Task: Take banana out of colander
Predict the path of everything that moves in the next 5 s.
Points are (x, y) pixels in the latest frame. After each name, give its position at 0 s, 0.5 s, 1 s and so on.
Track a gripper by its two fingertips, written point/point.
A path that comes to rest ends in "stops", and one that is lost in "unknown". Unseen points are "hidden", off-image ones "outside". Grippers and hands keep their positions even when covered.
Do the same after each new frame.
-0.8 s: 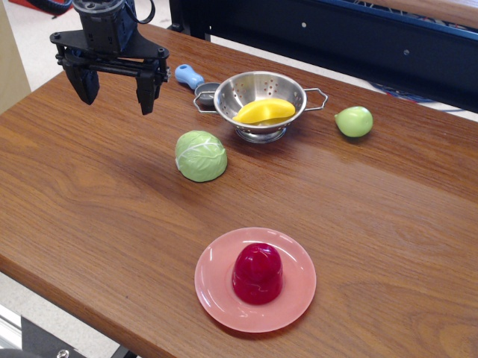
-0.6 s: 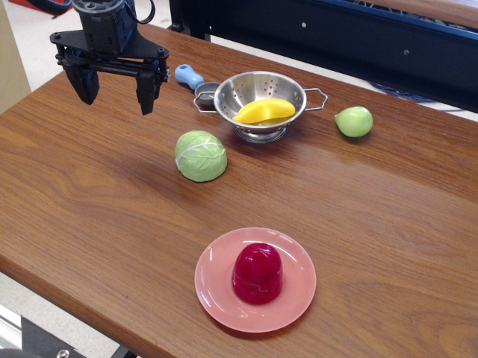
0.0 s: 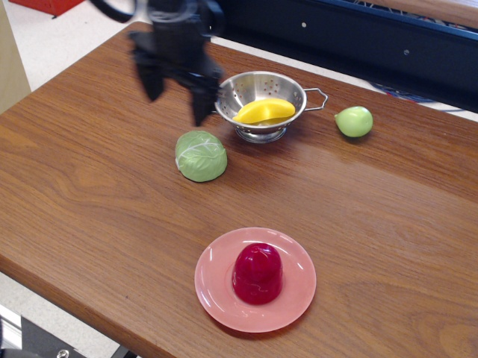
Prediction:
yellow toy banana: (264, 111) (264, 111) (264, 111) (264, 111) (264, 112) (245, 85) (227, 57) (163, 76) (88, 132) (57, 174) (61, 184)
black robot gripper: (153, 100)/(199, 125) (215, 72)/(248, 98) (241, 68)/(273, 90) (249, 92)/(279, 118) (247, 110)/(270, 125) (231, 83)/(250, 98) (214, 57)/(231, 71) (151, 76)/(166, 90) (78, 134)/(91, 148) (49, 176)/(60, 192) (50, 181)/(72, 208)

